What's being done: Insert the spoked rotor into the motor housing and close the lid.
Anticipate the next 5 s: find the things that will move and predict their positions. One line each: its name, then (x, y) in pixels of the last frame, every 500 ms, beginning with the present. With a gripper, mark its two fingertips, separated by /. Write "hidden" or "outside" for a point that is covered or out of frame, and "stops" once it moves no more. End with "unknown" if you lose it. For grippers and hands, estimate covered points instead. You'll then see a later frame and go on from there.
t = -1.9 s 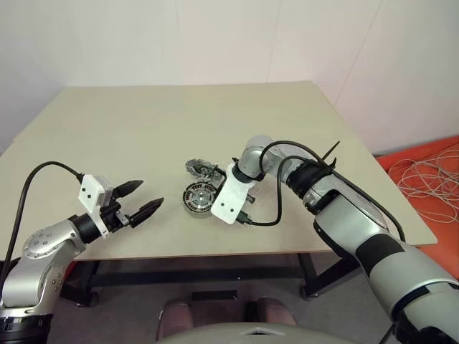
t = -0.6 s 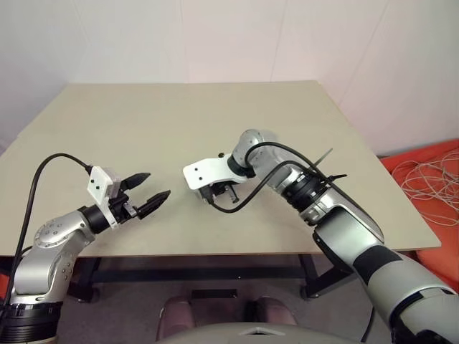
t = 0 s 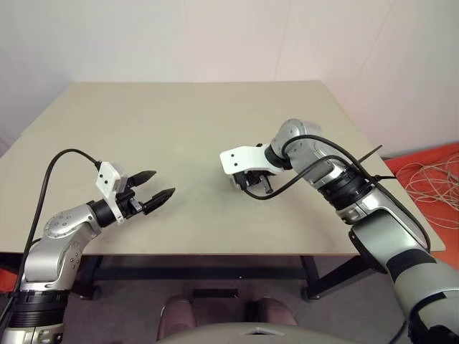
round gray motor housing: (245, 176) (217, 190) (217, 189) (217, 190) (216, 190) (215, 190) (212, 190) (204, 189) (201, 188) (206, 187) (206, 187)
gray motor lid with circuit board: hidden (239, 158) (237, 158) (236, 159) (236, 159) (234, 160) (233, 162) hidden hidden (231, 171) (232, 170)
spoked rotor: hidden (217, 188) (216, 187) (216, 187) (216, 188) (214, 188) hidden (204, 187) (200, 186) (206, 184) (206, 184)
right gripper: (250, 174)/(254, 180) (227, 192)/(229, 198) (217, 188)/(219, 193) (216, 188)/(225, 202) (217, 189)/(230, 211) (216, 191)/(230, 213) (212, 194)/(218, 202) (206, 191)/(209, 196) (197, 192)/(200, 198) (172, 149)/(171, 186) (252, 85)/(237, 109)

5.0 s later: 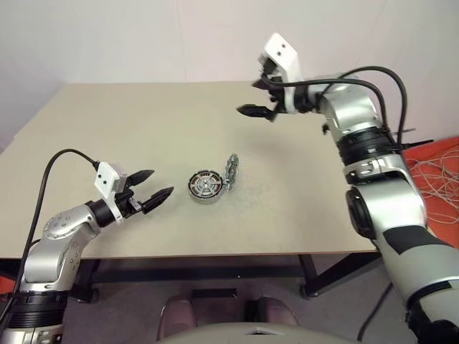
gray motor lid with circuit board: (232, 170) (230, 170) (226, 170) (210, 172) (205, 181) (204, 183) stops
left gripper: (154, 171)/(174, 187) (139, 171)/(160, 187) (137, 174)/(158, 190) (136, 175)/(157, 191) (134, 180)/(155, 194) (131, 186)/(152, 199) (130, 187)/(151, 200) (130, 187)/(151, 200) (130, 185)/(151, 198) (132, 183)/(154, 196) (134, 183)/(155, 196)
right gripper: (252, 85)/(237, 109) (267, 153)/(261, 165) (230, 172)/(228, 175) (200, 171)/(198, 174) (195, 177)/(193, 180) (201, 168)/(195, 179) (206, 166)/(193, 185) (206, 168)/(194, 185) (201, 173)/(197, 179) (201, 167)/(193, 179) (205, 165)/(190, 186)

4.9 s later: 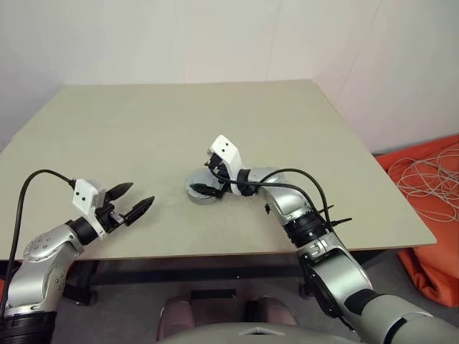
left gripper: (133, 183)/(155, 196) (134, 182)/(156, 196) (134, 182)/(156, 196) (135, 182)/(156, 196) (135, 182)/(156, 196) (134, 185)/(156, 199) (135, 184)/(157, 197) (136, 184)/(159, 195) (141, 183)/(161, 193) (166, 171)/(174, 174) (182, 174)/(185, 175)

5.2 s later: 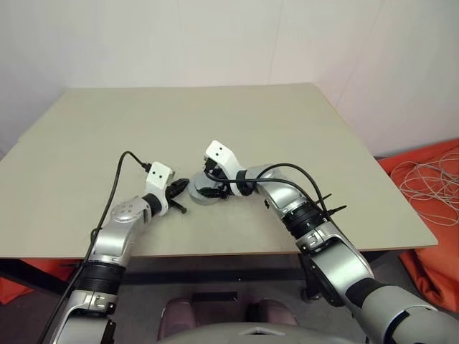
left gripper: (186, 179)/(189, 180) (189, 178)/(192, 180) (190, 178)/(193, 179) (189, 178)/(192, 180) (187, 178)/(190, 179) (173, 175)/(174, 178) (155, 171)/(155, 176) (163, 174)/(163, 178) (179, 170)/(178, 173) (193, 163)/(192, 166) (195, 174)/(194, 177)
right gripper: (206, 171)/(197, 191) (213, 171)/(199, 191) (222, 163)/(221, 168) (217, 180)/(227, 198) (213, 182)/(222, 195) (214, 179)/(222, 192) (214, 174)/(220, 185) (216, 169)/(220, 174) (225, 174)/(230, 179) (224, 179)/(234, 188) (221, 182)/(234, 193)

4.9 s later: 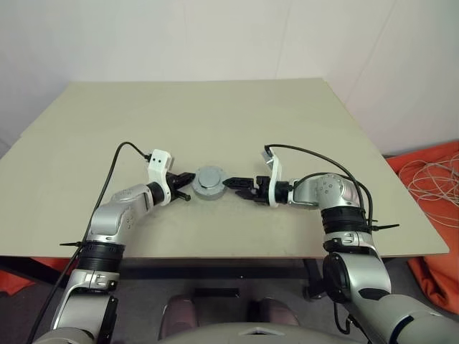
round gray motor housing: (209, 183) (209, 183) (209, 182) (209, 180) (207, 178) (206, 172) (206, 166) (200, 160) (191, 158) (187, 161) (186, 161)
gray motor lid with circuit board: (209, 180) (209, 179) (209, 178) (209, 177) (207, 175) (206, 169) (205, 163) (200, 157) (191, 156) (187, 159) (186, 158)
left gripper: (195, 173)/(194, 176) (196, 175)/(194, 178) (196, 177)/(195, 180) (196, 178)/(195, 181) (194, 176)/(193, 180) (172, 170)/(171, 175) (158, 161)/(162, 167) (165, 156)/(173, 172) (177, 156)/(181, 178) (181, 156)/(179, 178) (180, 155)/(177, 178)
right gripper: (222, 183)/(235, 193) (218, 179)/(230, 192) (214, 175)/(225, 191) (212, 172)/(222, 188) (217, 174)/(223, 183) (217, 168)/(223, 177) (218, 162)/(223, 171) (214, 156)/(219, 166) (206, 155)/(212, 166) (203, 158)/(209, 169) (202, 150)/(207, 166)

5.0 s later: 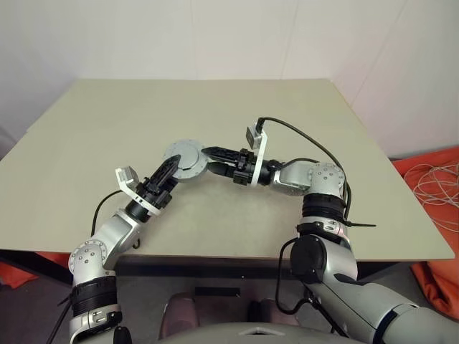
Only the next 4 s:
round gray motor housing: (186, 161) (163, 158) (144, 162) (125, 166) (121, 171) (123, 172) (119, 175) stops
gray motor lid with circuit board: (186, 158) (163, 156) (144, 160) (125, 164) (121, 169) (123, 170) (119, 172) stops
left gripper: (180, 155)/(177, 178) (158, 152)/(156, 174) (139, 156)/(139, 173) (121, 159)/(122, 172) (112, 160)/(123, 168) (111, 162)/(138, 160) (122, 159)/(166, 163) (128, 166)/(152, 179) (120, 163)/(146, 176)
right gripper: (202, 150)/(207, 166) (219, 156)/(228, 173) (222, 159)/(222, 178) (225, 162)/(217, 183) (229, 163)/(218, 186) (235, 165)/(223, 188) (250, 165)/(237, 185) (260, 167)/(247, 187) (257, 168)/(243, 187)

